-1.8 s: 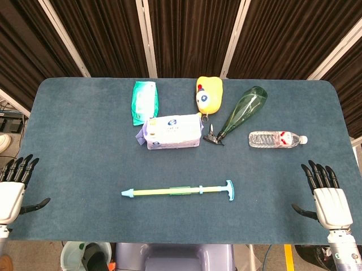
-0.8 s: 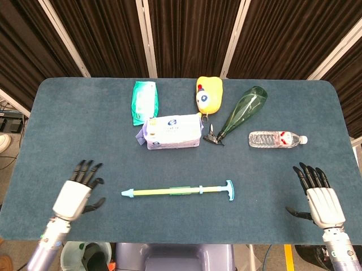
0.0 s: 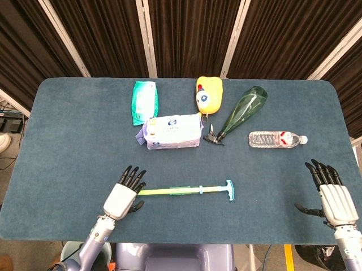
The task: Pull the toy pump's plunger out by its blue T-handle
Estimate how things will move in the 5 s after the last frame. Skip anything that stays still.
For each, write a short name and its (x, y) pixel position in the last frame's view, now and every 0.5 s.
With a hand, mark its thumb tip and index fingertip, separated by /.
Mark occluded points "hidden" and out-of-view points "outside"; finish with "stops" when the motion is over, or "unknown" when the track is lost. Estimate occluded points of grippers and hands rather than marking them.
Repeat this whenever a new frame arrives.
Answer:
blue and yellow toy pump: (179, 191) (177, 187) (175, 182) (175, 182) (173, 182) (173, 182) (175, 183) (177, 184) (179, 185) stops
right hand: (295, 204)/(305, 163) (297, 202)/(307, 162) (296, 202)/(307, 162) (277, 213)/(278, 187) (255, 207)/(257, 188) (235, 198)/(237, 184) (221, 191)/(221, 177) (211, 186)/(212, 175) (210, 182)/(209, 168) (211, 181)/(210, 166) (218, 182)/(217, 168)

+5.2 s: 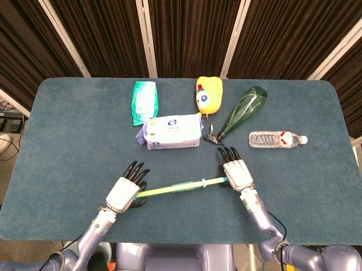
blue and yellow toy pump: (180, 187) (182, 186) (183, 186) (184, 184) (185, 182) (185, 180) (184, 180) (186, 180) (189, 180) (192, 174) (198, 173)
left hand: (147, 198)/(145, 185) (143, 200)/(141, 188) (138, 206)/(136, 193) (136, 206)/(134, 194) (133, 207)/(129, 196) (126, 212)/(123, 200) (121, 215)/(117, 203) (122, 219)/(119, 206) (124, 218)/(120, 204) (126, 207)/(123, 187) (121, 197)/(120, 167)
right hand: (221, 183)/(219, 168) (230, 178)/(230, 163) (236, 171)/(238, 156) (240, 167)/(243, 152) (246, 160)/(249, 146) (253, 152)/(256, 137) (258, 146)/(261, 131) (261, 143)/(265, 128) (264, 142)/(269, 124) (269, 143)/(275, 112) (284, 144)/(292, 108)

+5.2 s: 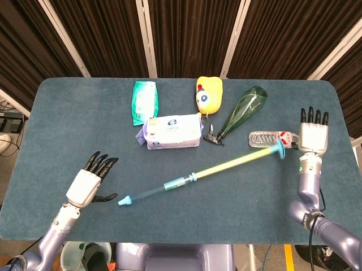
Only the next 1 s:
left hand: (117, 194)/(118, 159) (103, 195)/(101, 156) (76, 204)/(71, 165)
right hand: (292, 145)/(303, 108) (300, 156)/(313, 118) (287, 216)/(295, 177)

